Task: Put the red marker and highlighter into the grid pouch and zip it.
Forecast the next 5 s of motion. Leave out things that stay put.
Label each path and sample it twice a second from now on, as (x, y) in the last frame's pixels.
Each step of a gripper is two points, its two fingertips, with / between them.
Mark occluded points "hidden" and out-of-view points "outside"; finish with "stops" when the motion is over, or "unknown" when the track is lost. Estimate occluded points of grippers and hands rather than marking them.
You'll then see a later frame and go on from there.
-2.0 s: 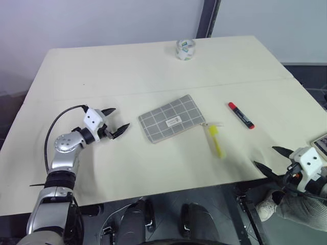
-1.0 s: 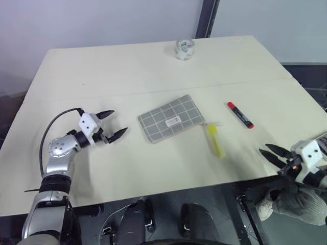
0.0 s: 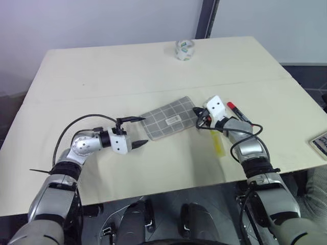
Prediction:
grey grid pouch: (171, 118) (171, 115) (169, 112) (166, 111) (165, 110) (165, 108) (166, 106) (167, 107) (168, 107) (169, 108) (171, 109)
left gripper: (146, 118)/(149, 140) (155, 118)/(154, 134) (159, 119)/(155, 127) (157, 120)/(154, 126) (157, 120)/(154, 125) (156, 117)/(155, 122) (156, 115)/(156, 119) (158, 115)/(157, 120) (159, 115)/(157, 120) (160, 115)/(158, 121) (162, 116)/(160, 122)
right gripper: (193, 110)/(194, 108) (191, 110)/(197, 104) (189, 109)/(201, 100) (193, 122)/(207, 110) (197, 119)/(202, 115) (181, 119)/(184, 117) (156, 123)/(158, 120) (154, 129)/(157, 123) (188, 131)/(206, 116) (203, 144)/(222, 138) (208, 147)/(217, 145)

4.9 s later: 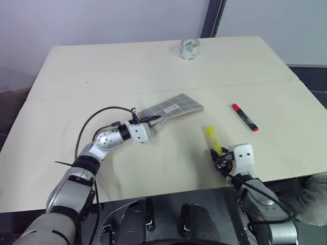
grey grid pouch: (171, 108) (173, 110) (173, 110) (175, 111) (176, 113) (176, 114) (175, 115) (176, 116) (178, 123) (178, 126) (178, 122)
yellow highlighter: (215, 142) (198, 135) (196, 131) (199, 131) (204, 133) (207, 129) (216, 132) (214, 129) (198, 131) (185, 132) hidden
left gripper: (161, 116)/(159, 121) (163, 117)/(161, 122) (164, 118)/(161, 124) (165, 119)/(162, 125) (166, 120)/(163, 125) (166, 122)/(163, 128) (165, 123)/(162, 128) (165, 124)/(163, 129) (168, 127)/(164, 132) (169, 129)/(165, 135) (167, 126)/(164, 131)
right gripper: (211, 149)/(220, 147) (197, 142)/(205, 136) (196, 138)/(204, 132) (199, 138)/(207, 132) (205, 141)/(212, 133) (208, 137)/(215, 130) (216, 141)/(224, 134) (216, 137)/(223, 130) (198, 136)/(202, 128) (185, 138)/(188, 128) (197, 140)/(208, 124)

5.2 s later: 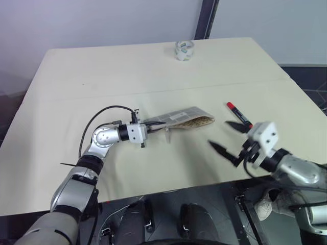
grey grid pouch: (178, 119) (183, 118) (181, 118) (182, 119) (183, 120) (186, 123) (185, 126) (186, 124) (188, 122) (186, 120) (189, 123)
red and black marker: (241, 115) (241, 115) (239, 114) (231, 114) (217, 132) (199, 127) (189, 129) hidden hidden hidden hidden
left gripper: (167, 122)/(163, 128) (171, 123)/(167, 128) (169, 124)/(166, 129) (170, 124)/(166, 129) (171, 125)/(167, 131) (176, 127)/(170, 133) (174, 127)/(169, 133) (174, 127)/(170, 132) (177, 127)/(172, 132) (176, 126)/(171, 130) (174, 126)/(170, 131)
right gripper: (208, 141)/(225, 121) (243, 122)/(264, 117) (235, 123)/(249, 119) (235, 124)/(241, 120) (222, 139)/(226, 133) (201, 131)/(204, 125) (192, 137)/(200, 124) (187, 148)/(200, 127) (171, 148)/(181, 136) (170, 136)/(173, 134) (201, 137)/(204, 135)

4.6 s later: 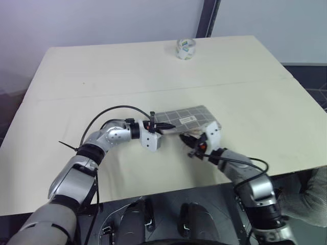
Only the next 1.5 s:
grey grid pouch: (186, 120) (189, 123) (190, 127) (188, 130)
left gripper: (176, 126)/(171, 131) (174, 126)/(170, 131) (163, 124)/(163, 133) (140, 119)/(150, 138)
right gripper: (179, 135)/(182, 134) (206, 137)/(209, 136) (223, 147)/(229, 141) (225, 168)/(238, 152)

